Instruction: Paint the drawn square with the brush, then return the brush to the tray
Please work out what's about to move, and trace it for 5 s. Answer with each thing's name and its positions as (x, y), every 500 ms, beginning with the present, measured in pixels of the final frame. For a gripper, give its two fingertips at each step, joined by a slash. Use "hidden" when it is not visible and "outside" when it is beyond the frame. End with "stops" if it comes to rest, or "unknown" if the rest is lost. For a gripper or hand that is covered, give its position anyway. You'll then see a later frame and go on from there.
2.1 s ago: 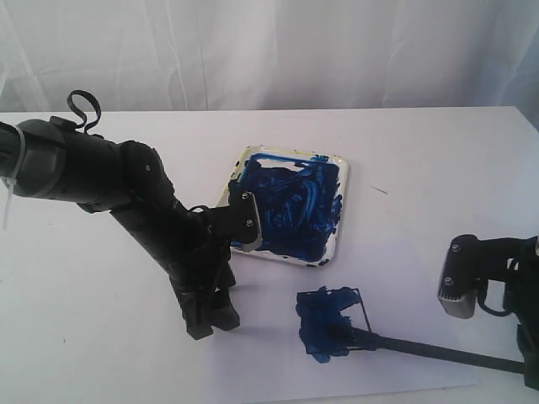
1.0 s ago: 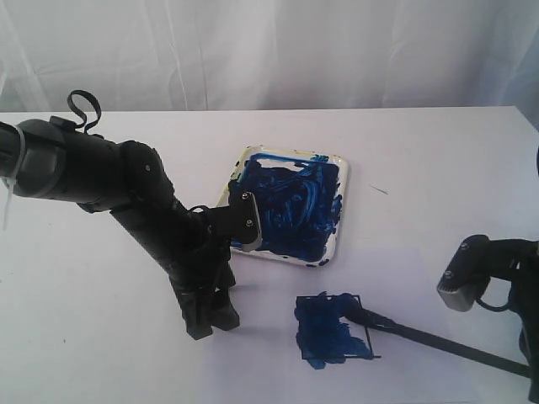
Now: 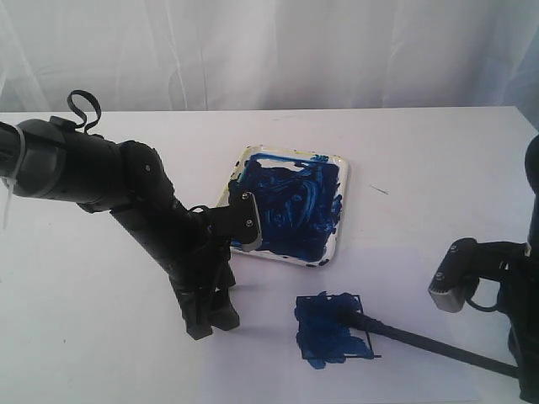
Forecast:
black paintbrush: (451, 351) (455, 346) (455, 331) (455, 354) (456, 344) (456, 345) (455, 364) (458, 359) (460, 335) (457, 323) (456, 328)
white paper with blue square: (331, 331) (332, 329) (332, 327) (332, 326) (333, 323) (334, 321) (334, 320) (335, 315) stops

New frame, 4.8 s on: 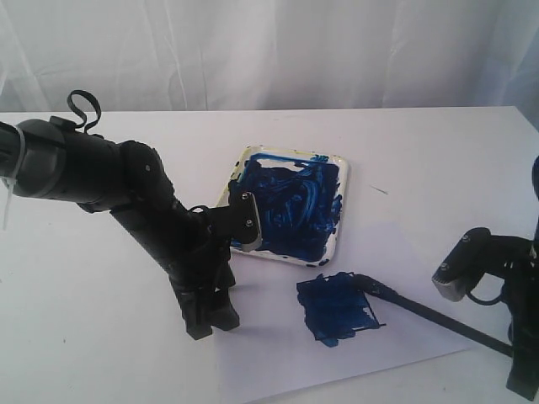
black paintbrush: (455, 326) (458, 330) (460, 341) (460, 360) (461, 347) (447, 320) (437, 277) (429, 230) (412, 208) (384, 201) (358, 198)
white paper with blue square: (335, 311) (335, 312) (335, 314) (334, 315) (334, 321) (331, 321) (323, 322) stops
robot's left gripper: (227, 291)/(235, 334) (227, 291)/(235, 334) (227, 291)/(235, 334) (227, 291)/(235, 334) (227, 291)/(235, 334) (227, 291)/(235, 334) (222, 286)/(227, 330) (221, 238)/(228, 284) (158, 211)/(177, 245) (133, 203)/(155, 235) (134, 202)/(155, 235)
robot's right gripper: outside outside outside outside outside outside (517, 311)/(524, 303) (500, 244)/(507, 237) (475, 201)/(479, 194) (431, 198)/(433, 192) (423, 193)/(425, 187)

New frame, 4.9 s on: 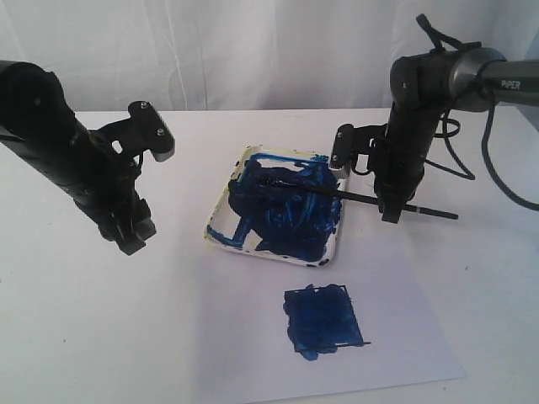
robot's left gripper: (134, 202)/(155, 235) (134, 201)/(156, 233) (134, 204)/(155, 224) (53, 224)/(57, 224) outside outside outside outside outside outside outside
robot's right gripper: (426, 193)/(428, 187) (415, 196)/(422, 184) (425, 181)/(440, 172) (467, 205)/(468, 205) outside outside outside outside stops

